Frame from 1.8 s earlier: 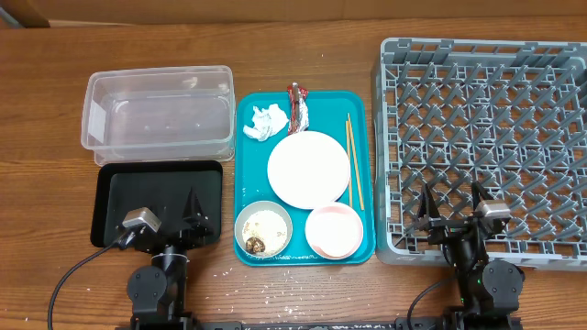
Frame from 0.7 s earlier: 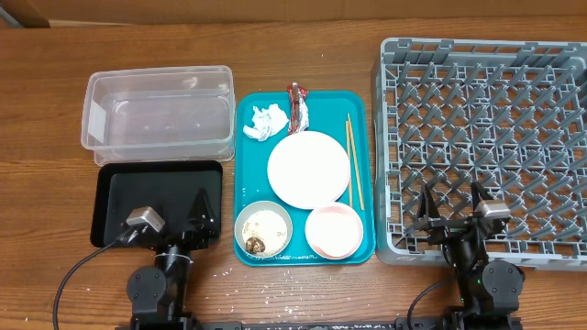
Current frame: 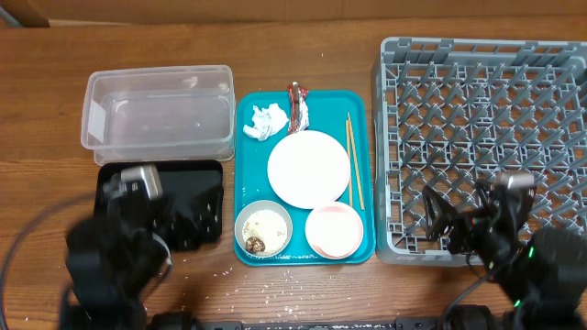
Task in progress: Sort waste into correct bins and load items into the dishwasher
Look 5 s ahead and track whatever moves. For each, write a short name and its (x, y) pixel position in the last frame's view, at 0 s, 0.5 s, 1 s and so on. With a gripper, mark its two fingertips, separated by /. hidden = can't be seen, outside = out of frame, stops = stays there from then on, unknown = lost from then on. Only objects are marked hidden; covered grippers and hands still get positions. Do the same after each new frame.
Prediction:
white cup: (334, 229) (333, 231) (332, 232) (335, 222) (341, 196) (351, 176) (389, 181) (422, 197) (409, 199) (407, 199) hidden
robot's left gripper: (175, 191)/(219, 185) (246, 185)/(291, 195) (305, 221)/(331, 232) (296, 194)/(297, 194) (307, 162)/(307, 162) (324, 171)/(324, 172) (280, 169)/(311, 171) (268, 171)/(303, 172) (258, 182)/(295, 185) (159, 189)/(216, 177) (151, 192)/(208, 177)
robot's right gripper: (424, 187)/(474, 180) (404, 170)/(445, 170) (428, 162)/(468, 184) (426, 165)/(463, 184) (380, 187)/(396, 162) (347, 201)/(352, 180) (420, 183)/(443, 189) (421, 195)/(446, 208) (406, 182)/(438, 191) (341, 226)/(364, 219) (350, 218)/(358, 215)

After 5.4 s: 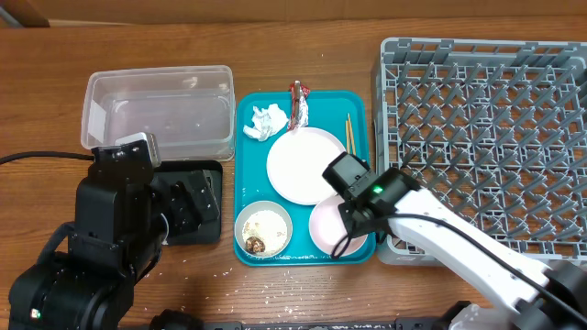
pink bowl: (338, 227) (395, 171) (456, 148) (517, 124) (500, 119) (496, 118) (482, 122) (470, 126) hidden hidden (451, 144)
pale pink plate: (307, 166) (307, 166) (307, 166) (307, 166) (307, 166) (307, 166) (307, 166) (307, 166) (305, 166) (298, 166) (292, 167)
robot's right gripper: (368, 215)/(368, 215) (477, 138)/(477, 138) (544, 140)/(544, 140) (529, 138)/(529, 138) (512, 138)/(512, 138) (518, 129)/(519, 129) (496, 144)/(504, 145) (446, 128)/(478, 133) (333, 172)/(355, 181) (315, 199)/(328, 207) (326, 199)/(326, 199)

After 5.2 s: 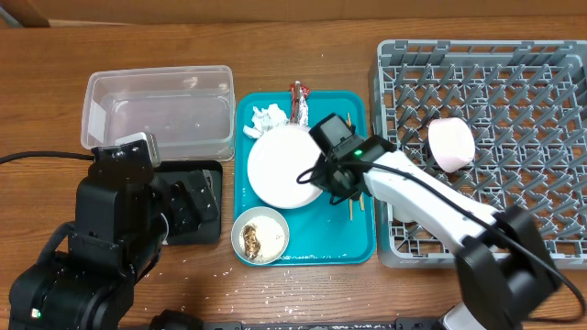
pale pink plate: (289, 167) (431, 82) (532, 90) (522, 130) (518, 147) stops
wooden chopstick: (349, 171) (349, 171) (349, 171) (349, 171) (349, 171) (349, 171) (349, 171) (341, 172) (388, 105) (396, 130) (399, 138)
robot's right gripper: (328, 181)/(328, 181) (482, 124)/(482, 124) (554, 130)/(554, 130) (512, 135)/(537, 145) (378, 122)/(413, 126) (322, 163)/(351, 166) (333, 172)/(350, 171) (343, 176)/(343, 176) (391, 111)/(392, 111) (362, 130)/(383, 128) (338, 157)/(357, 154)

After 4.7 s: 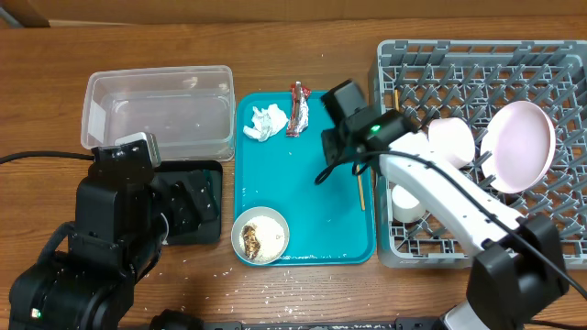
wooden chopstick: (357, 161) (360, 143) (363, 118) (376, 115) (395, 130) (399, 138) stops
robot's left gripper: (151, 191)/(209, 176) (151, 191)/(209, 176) (151, 191)/(209, 176) (151, 191)/(209, 176) (151, 191)/(209, 176) (151, 191)/(209, 176) (151, 191)/(209, 176) (151, 192)/(208, 177) (151, 192)/(209, 177) (167, 173)/(221, 156) (283, 118)/(319, 119)
robot's right gripper: (333, 145)/(353, 141) (345, 160)/(357, 158) (349, 163)/(350, 163) (408, 89)/(408, 89) (393, 110)/(416, 110) (397, 155)/(455, 142) (508, 174)/(571, 189) (470, 178)/(513, 194) (452, 176)/(492, 189) stops

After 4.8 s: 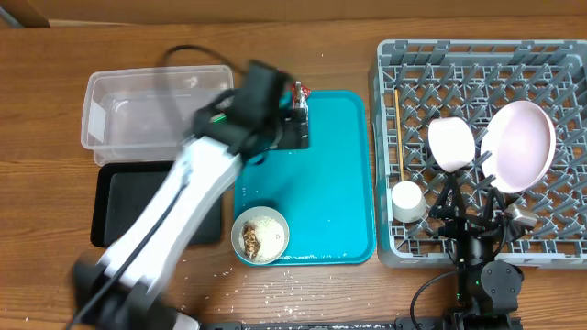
red foil wrapper: (298, 108) hidden hidden (175, 132) stops
crumpled white napkin: hidden (266, 122) (266, 122) (266, 122) (249, 125) (229, 129) (212, 132) stops
grey bowl: (260, 236) (260, 236) (260, 236) (260, 236) (260, 236) (260, 236) (260, 236) (260, 236) (259, 230) (247, 217) (227, 204)
white rice: (263, 237) (263, 237) (263, 237) (263, 237) (263, 237) (263, 237) (263, 237) (263, 237) (261, 232) (249, 221) (223, 214)
robot's left gripper: (266, 129)/(305, 128) (296, 117)/(307, 118) (220, 104)/(220, 104) (225, 96)/(249, 89) (260, 126)/(280, 128) (221, 83)/(221, 83) (213, 115)/(229, 113) (292, 237)/(303, 239) (282, 234)/(288, 235) (281, 206)/(282, 206) (200, 180)/(201, 179)

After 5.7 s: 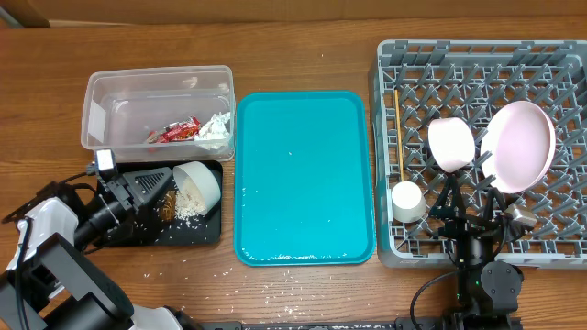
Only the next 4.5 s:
grey bowl: (197, 187) (198, 187) (195, 187) (180, 186) (183, 184) (188, 182) hidden (181, 196) (182, 186) (183, 175)
brown food scrap: (168, 206) (168, 206) (166, 207) (157, 214) hidden hidden hidden hidden hidden (153, 222)
white rice: (188, 203) (188, 203) (187, 204) (183, 210) (182, 213) stops
robot's left gripper: (173, 174)/(171, 171) (175, 177)/(187, 173) (177, 192)/(193, 181) (205, 186)/(206, 186) (196, 189)/(205, 184) (203, 193)/(210, 192) (194, 189)/(208, 186) (204, 193)/(204, 193) (197, 173)/(198, 173) (193, 166)/(193, 166)

